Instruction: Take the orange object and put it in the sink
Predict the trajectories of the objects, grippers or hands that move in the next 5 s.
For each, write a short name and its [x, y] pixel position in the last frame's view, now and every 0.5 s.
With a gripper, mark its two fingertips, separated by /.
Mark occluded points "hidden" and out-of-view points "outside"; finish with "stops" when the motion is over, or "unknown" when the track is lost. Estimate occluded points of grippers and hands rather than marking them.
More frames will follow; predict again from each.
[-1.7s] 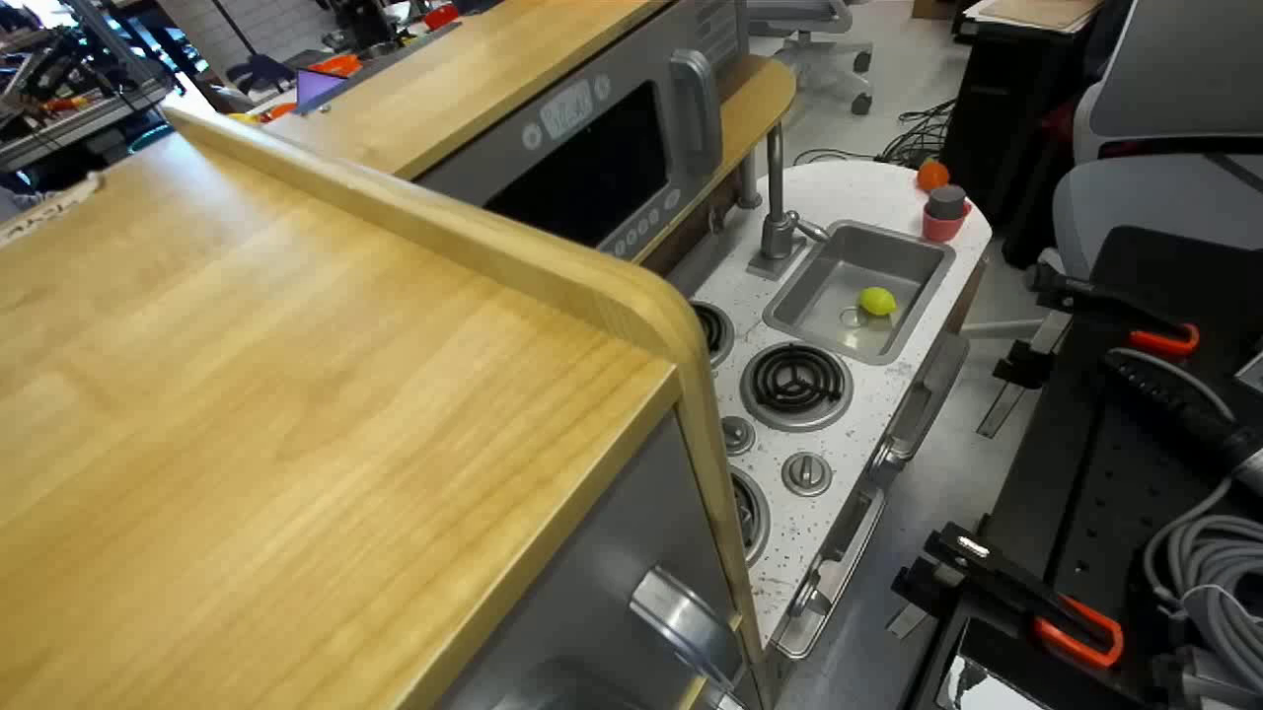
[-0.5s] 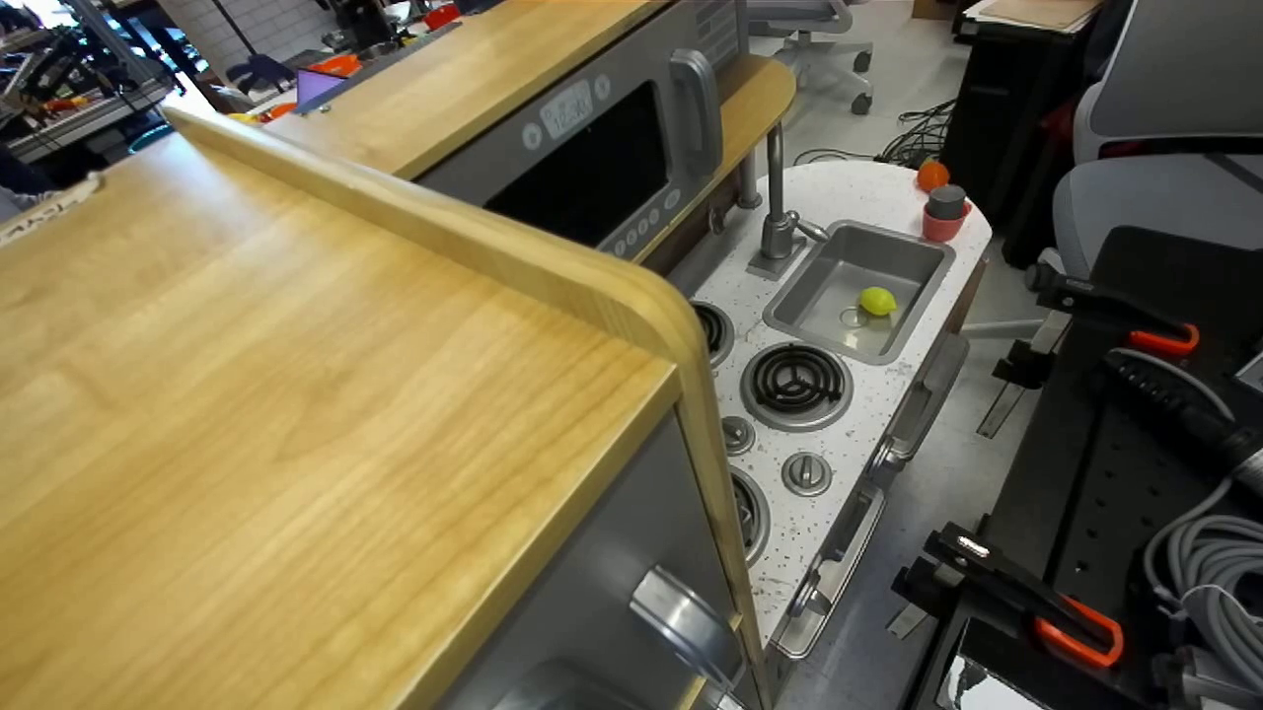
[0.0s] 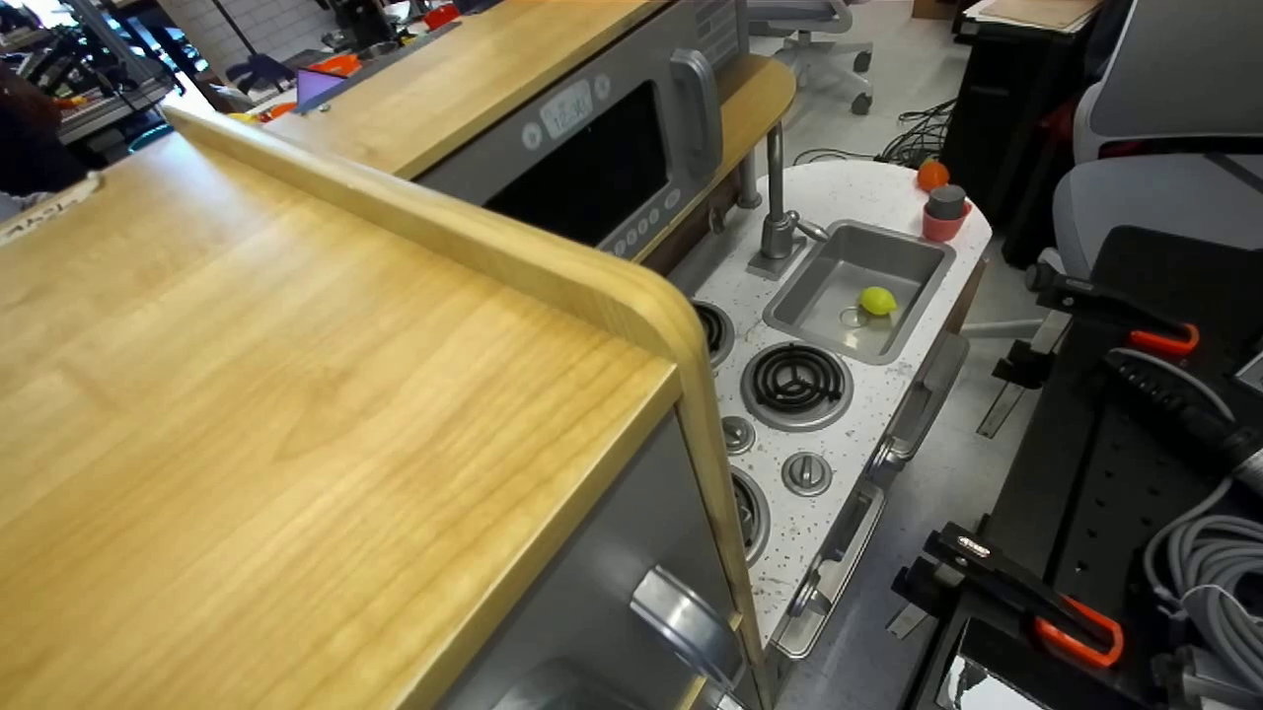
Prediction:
gripper: outside outside outside outside [1039, 17]/[958, 35] [1024, 76]/[949, 91] [1019, 108]/[948, 121] [1021, 141]/[954, 152] [986, 151]/[923, 163] [975, 162]/[913, 174] [979, 164]/[918, 178]

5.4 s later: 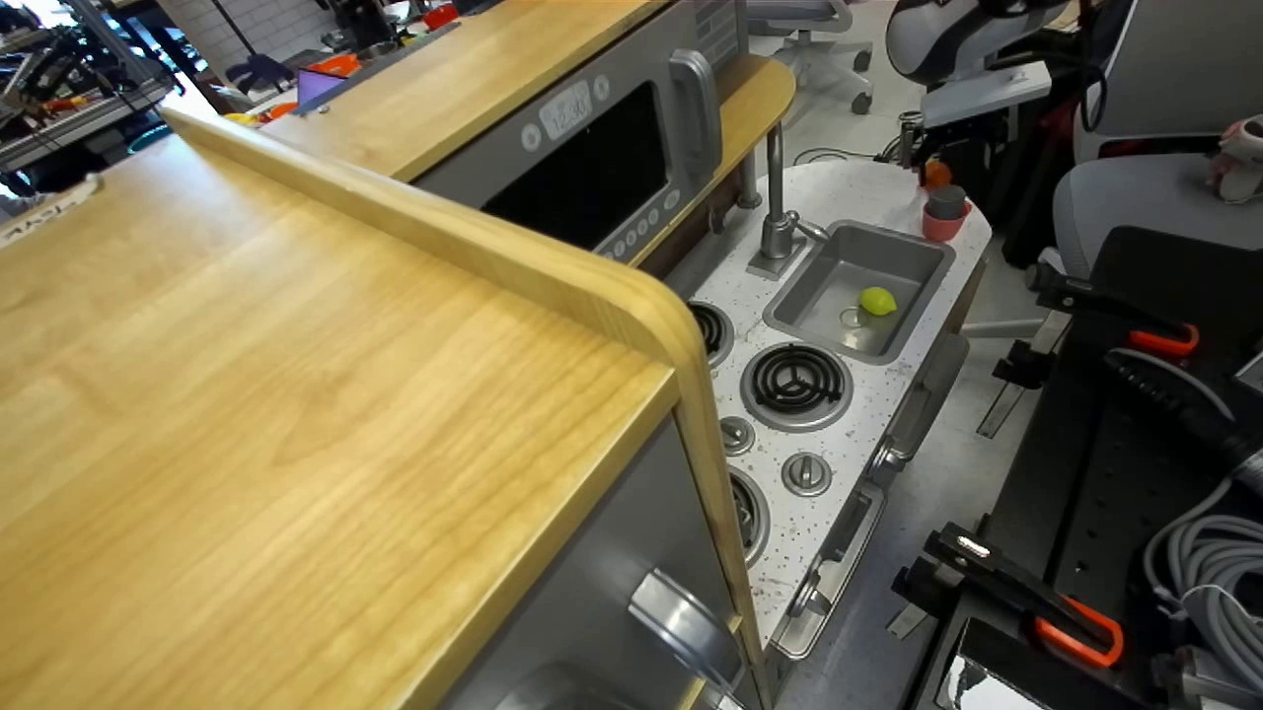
orange toy food piece: [937, 176] [945, 176] [941, 172] [905, 161] [881, 142] [871, 140] [871, 163] [878, 217] [891, 264] [914, 279] [916, 288]
gripper: [987, 165]/[926, 182] [980, 174]/[935, 188] [955, 182]/[944, 187] [922, 172]/[911, 177] [884, 143]/[874, 148] [889, 139]/[879, 144] [899, 161]/[889, 167] [905, 217]/[896, 225] [926, 272]/[920, 282] [954, 273]/[956, 282] [951, 269]/[957, 278]

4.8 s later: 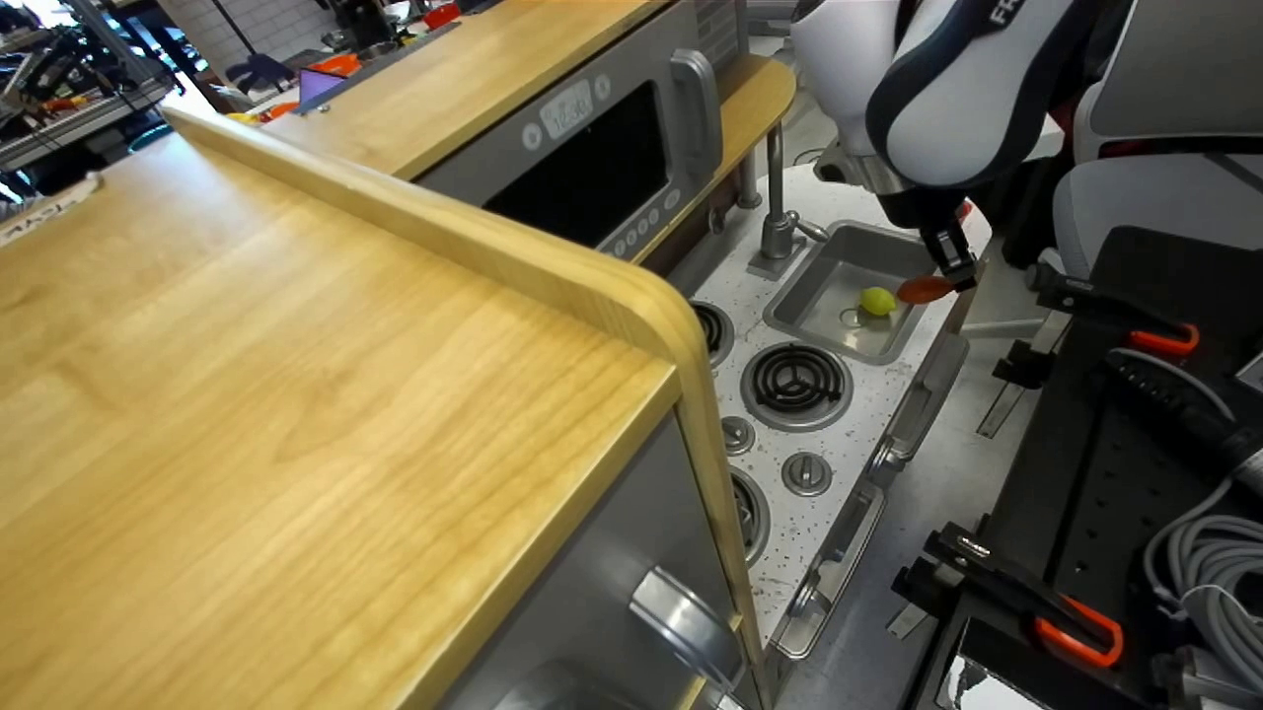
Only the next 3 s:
orange toy food piece: [928, 288] [898, 289] [864, 306] [853, 320] [845, 334] stops
gripper: [961, 272]/[966, 282] [925, 269]/[931, 278] [890, 291]/[894, 300] [863, 314]/[867, 323] [861, 301]/[870, 333] [898, 224]/[889, 274] [935, 123]/[909, 173]

